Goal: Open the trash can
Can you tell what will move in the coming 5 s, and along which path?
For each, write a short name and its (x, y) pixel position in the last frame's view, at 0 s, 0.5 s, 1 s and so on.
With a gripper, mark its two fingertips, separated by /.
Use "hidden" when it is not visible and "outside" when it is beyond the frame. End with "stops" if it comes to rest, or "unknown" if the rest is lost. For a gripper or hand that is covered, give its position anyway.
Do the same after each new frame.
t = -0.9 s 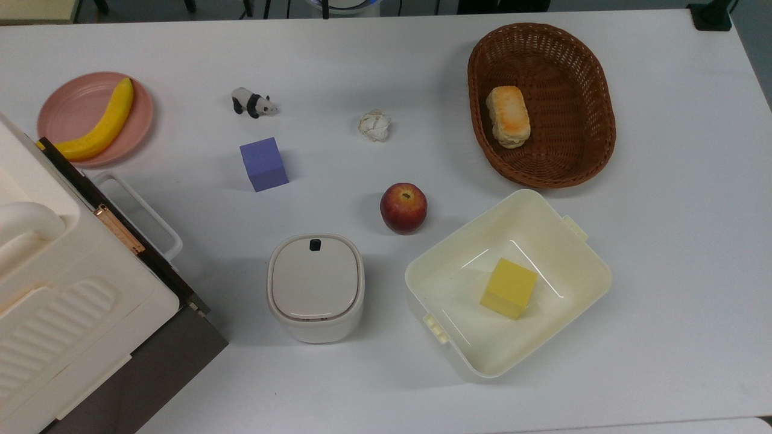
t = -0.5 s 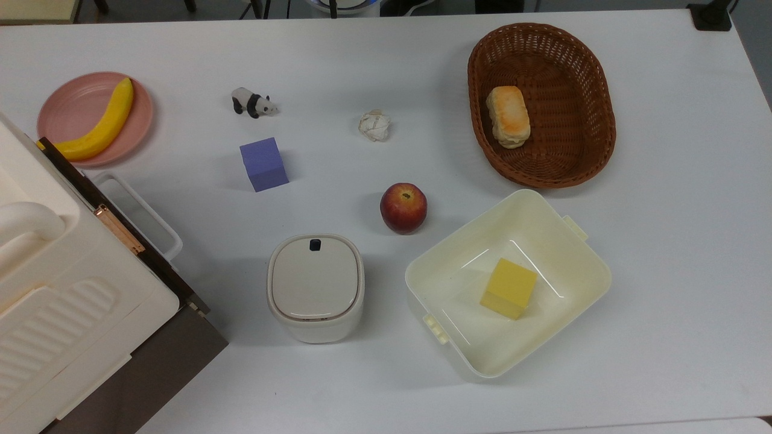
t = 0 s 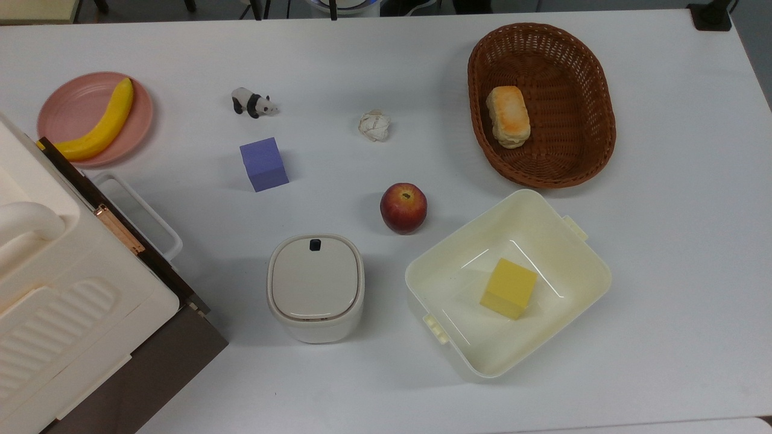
gripper: (263, 17)/(332, 17) (284, 66)/(319, 65) (302, 149)/(303, 149) (298, 198)/(299, 198) (316, 235)/(317, 235) (314, 240)/(314, 240) (318, 246)/(318, 246) (318, 248)/(318, 248) (316, 250)/(316, 250) (314, 252)/(315, 252) (302, 244)/(306, 244)

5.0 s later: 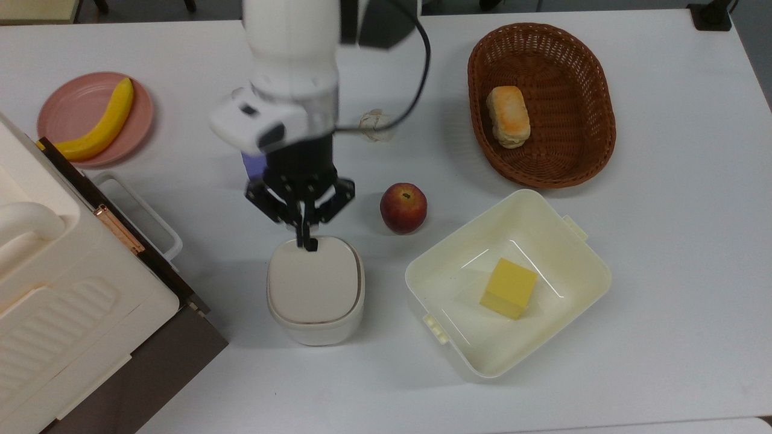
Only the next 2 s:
gripper: (304, 246)/(307, 246) (292, 137)/(327, 137) (282, 49)/(349, 48) (255, 29)/(323, 32) (260, 32)/(327, 34)

